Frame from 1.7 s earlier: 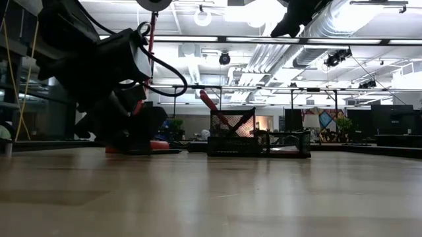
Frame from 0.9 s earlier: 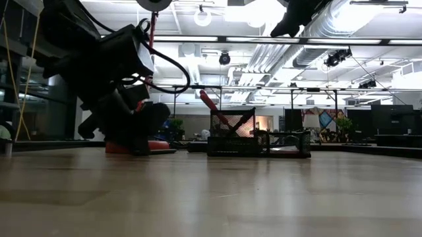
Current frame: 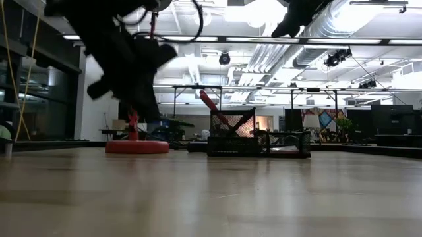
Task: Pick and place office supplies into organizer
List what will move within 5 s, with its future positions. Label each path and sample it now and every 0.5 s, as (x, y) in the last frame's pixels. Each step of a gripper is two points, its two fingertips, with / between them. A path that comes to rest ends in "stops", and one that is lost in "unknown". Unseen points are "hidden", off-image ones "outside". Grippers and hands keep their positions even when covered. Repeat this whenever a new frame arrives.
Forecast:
black pen: (169, 120) (182, 132) (195, 144) (208, 155) (237, 165) stops
robot's left gripper: (156, 109)/(156, 109) (163, 3)/(163, 3) (187, 4)/(187, 4) (201, 19)/(201, 19) (207, 2)/(207, 2) (205, 5)/outside (154, 20)/(160, 15) outside outside outside outside
robot's right gripper: (273, 36)/(272, 37) (272, 36)/(272, 37) (285, 35)/(284, 36) (290, 25)/(290, 26) (299, 13)/(298, 15) (308, 12)/(305, 17) outside/(283, 1) (249, 37)/(253, 48) (223, 77)/(233, 85) (232, 136)/(244, 141) (225, 140)/(247, 148)

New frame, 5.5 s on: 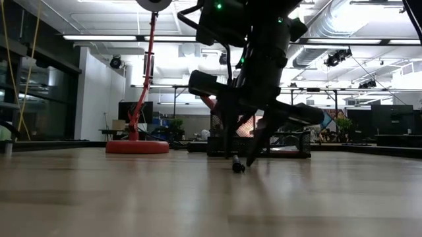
black pen: (237, 165) (247, 165) (257, 165) (252, 165) (260, 165) (266, 165) (272, 165) (265, 147) (248, 119) (232, 90) (225, 78)
robot's right gripper: (230, 161)/(249, 166) (253, 166)/(272, 169) (261, 160)/(279, 161) (249, 153)/(266, 155) (251, 162)/(268, 163) (265, 163)/(277, 163) (261, 162)/(266, 163) (253, 161)/(256, 161) (232, 137)/(234, 137) (217, 90)/(218, 91) (221, 75)/(222, 75)

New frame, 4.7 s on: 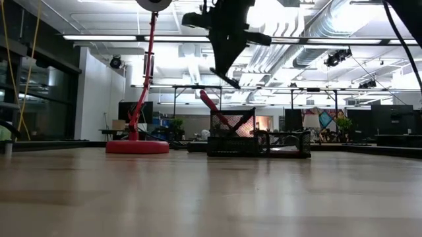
black pen: (226, 78) (225, 78) (224, 78) (226, 73) (228, 66) (229, 61) hidden hidden hidden hidden hidden
robot's left gripper: outside outside outside outside outside outside outside outside outside (209, 23)/(218, 15) (216, 65)/(222, 62)
robot's right gripper: (220, 75)/(222, 75) (222, 77)/(223, 77) (220, 74)/(221, 73) (220, 65)/(221, 65) (228, 50)/(229, 50) (225, 58)/(225, 58) (229, 66)/(229, 66) (231, 60)/(232, 61) (231, 63)/(236, 70) (249, 64)/(253, 69) (256, 52)/(260, 58)

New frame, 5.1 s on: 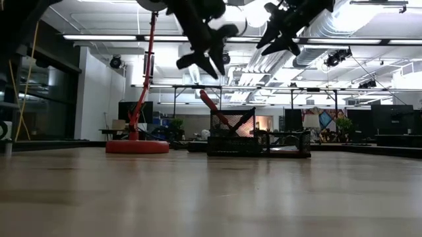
black pen: hidden hidden hidden hidden hidden hidden hidden (202, 141) (219, 123) (235, 95) (251, 65)
robot's left gripper: (218, 72)/(223, 69) (211, 105)/(220, 101) (209, 119)/(219, 117) (206, 130)/(215, 128) (205, 138)/(214, 137) (205, 142)/(213, 142) (203, 142)/(210, 142) (209, 141)/(210, 141) (220, 121)/(221, 121) (242, 88)/(242, 88) (258, 56)/(258, 56)
robot's right gripper: (257, 49)/(261, 55) (256, 45)/(260, 51) (252, 41)/(256, 47) (251, 39)/(255, 46) (251, 39)/(254, 45) (249, 37)/(253, 44) (249, 36)/(252, 43) (249, 37)/(252, 43) (249, 37)/(253, 43) (269, 24)/(273, 29) (281, 12)/(285, 18)

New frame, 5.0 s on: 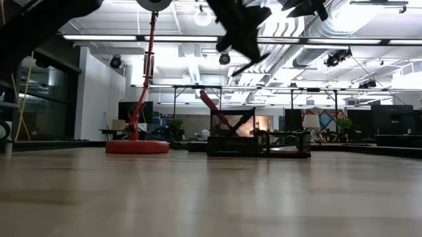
black pen: (251, 65) (241, 36) (231, 8) hidden hidden (243, 55) (243, 71) (243, 90) (240, 111) (237, 119) (237, 119)
robot's left gripper: (258, 56)/(258, 56) (264, 21)/(264, 21) outside outside outside (242, 37)/(242, 37) (257, 61)/(257, 60) (255, 79)/(255, 79) (249, 88)/(252, 87) (248, 66)/(253, 61) outside
robot's right gripper: (281, 12)/(285, 18) (281, 11)/(284, 17) (280, 9)/(284, 15) (280, 10)/(284, 16) (280, 8)/(283, 14) (279, 8)/(283, 14) (279, 9)/(283, 15) (278, 7)/(281, 13) (277, 7)/(281, 13) (280, 6)/(283, 12) outside

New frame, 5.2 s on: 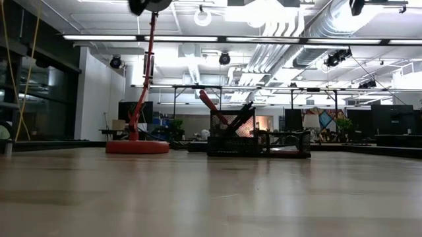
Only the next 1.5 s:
robot's left gripper: outside (137, 14)/(137, 14) (116, 61)/(116, 61) (125, 78)/(125, 78)
robot's right gripper: outside (304, 33)/(304, 33) (310, 42)/(310, 42) (306, 58)/(306, 58)

